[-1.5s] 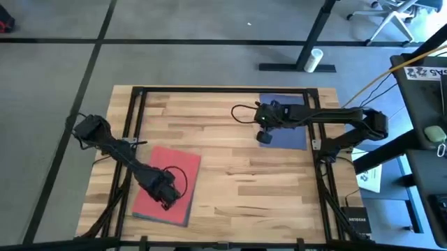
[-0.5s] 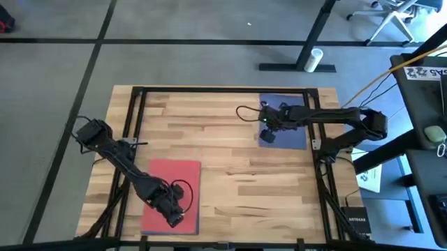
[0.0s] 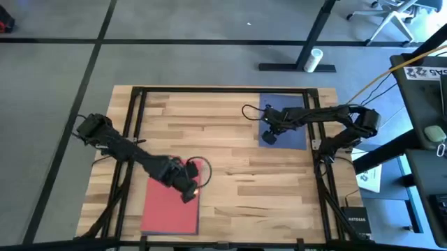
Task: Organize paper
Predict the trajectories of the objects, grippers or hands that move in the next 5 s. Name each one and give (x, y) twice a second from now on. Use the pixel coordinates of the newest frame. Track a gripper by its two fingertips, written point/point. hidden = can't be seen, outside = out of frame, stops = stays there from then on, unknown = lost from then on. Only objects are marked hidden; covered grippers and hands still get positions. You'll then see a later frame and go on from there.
blue paper sheet: (282, 121) (271, 123) (261, 125) (261, 125) (257, 124) (243, 123) (228, 123) (219, 124) (212, 124) (211, 124) (195, 121)
left gripper: (194, 195)/(197, 192) (208, 173)/(210, 170) (222, 152)/(223, 149) (237, 145)/(238, 142) (244, 142)/(246, 139) (235, 144)/(238, 141) (229, 144)/(231, 141) (225, 144)/(227, 142) (221, 141)/(223, 139) (221, 136)/(223, 133) (212, 133)/(214, 131)
right gripper: (279, 120)/(279, 116) (269, 119)/(270, 115) (260, 117)/(261, 114) (268, 116)/(269, 113) (272, 116)/(274, 113) stops

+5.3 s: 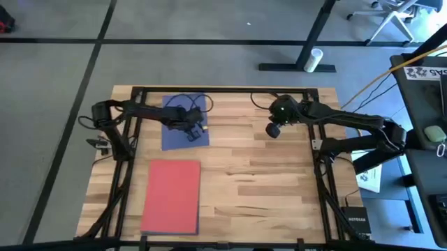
blue paper sheet: (185, 121) (172, 120) (169, 119) (167, 119) stops
left gripper: (203, 132)/(205, 130) (191, 131)/(193, 128) (190, 131)/(191, 128) (189, 131)/(190, 128) (187, 131)/(189, 128) (187, 141)/(189, 138) (187, 150)/(189, 147) (187, 160)/(189, 157) (192, 162)/(194, 159) (192, 164)/(195, 161) (195, 163)/(197, 160)

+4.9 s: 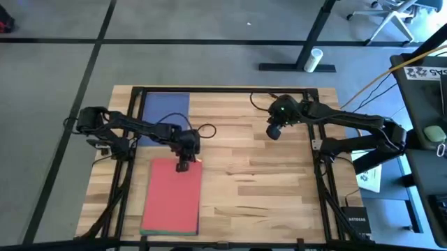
red paper sheet: (172, 194) (173, 194) (173, 194) (179, 190) (181, 188) (187, 185) (198, 179) (203, 176) (203, 176) (207, 175) (215, 166)
left gripper: (194, 162)/(196, 160) (199, 165)/(201, 162) (204, 166)/(206, 163) (211, 150)/(213, 147) (212, 155)/(214, 153) (215, 154)/(217, 152) (223, 140)/(225, 137) (221, 147)/(224, 144) (218, 162)/(220, 159) (219, 165)/(222, 163) (224, 155)/(226, 153)

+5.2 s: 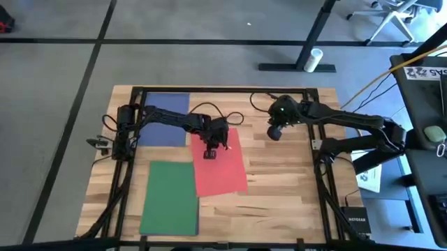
red paper sheet: (218, 161) (229, 155) (231, 155) (231, 155) (234, 152) (237, 149) (242, 145) (255, 137) (263, 131) stops
left gripper: (226, 150)/(228, 147) (235, 141)/(237, 138) (235, 135)/(237, 132) (228, 137)/(229, 135) (223, 137)/(224, 135) (218, 137)/(218, 135) (214, 137)/(214, 135) (214, 137)/(214, 135) (214, 137)/(214, 135) (214, 137)/(214, 135) (211, 129)/(211, 127)
right gripper: (270, 121)/(272, 119) (270, 121)/(272, 119) (267, 123)/(267, 120) (253, 127)/(254, 124) (252, 131)/(253, 128) (251, 135)/(252, 132) (253, 137)/(253, 134) (264, 131)/(265, 127) (272, 124)/(273, 121) (273, 121)/(275, 119) (269, 127)/(271, 125)

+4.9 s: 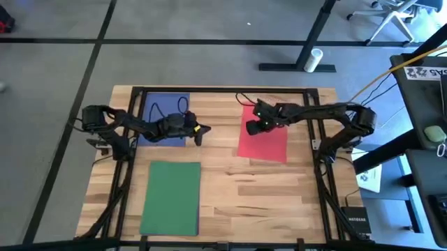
red paper sheet: (263, 131) (263, 131) (267, 129) (277, 128) (277, 128) (278, 128) (279, 128) (280, 125) (282, 123) stops
right gripper: (269, 126)/(270, 123) (271, 132)/(272, 129) (275, 130)/(276, 127) (284, 128)/(284, 125) (283, 131)/(284, 129) (283, 134)/(283, 132) (282, 137)/(282, 135) (284, 135)/(284, 132) (285, 133)/(285, 130) stops

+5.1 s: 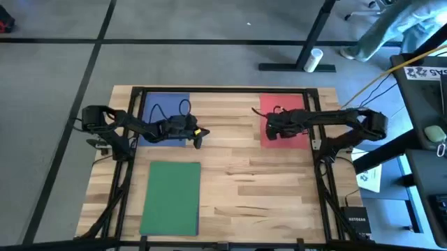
left gripper: (210, 132)/(210, 130) (209, 135)/(209, 133) (206, 133)/(206, 131) (202, 129)/(202, 127) (198, 126)/(198, 124) stops
right gripper: (284, 129)/(284, 126) (264, 132)/(264, 130) (243, 141)/(244, 138) (223, 151)/(223, 147) (202, 160)/(203, 157) (200, 161)/(201, 158) (199, 162)/(200, 158) stops

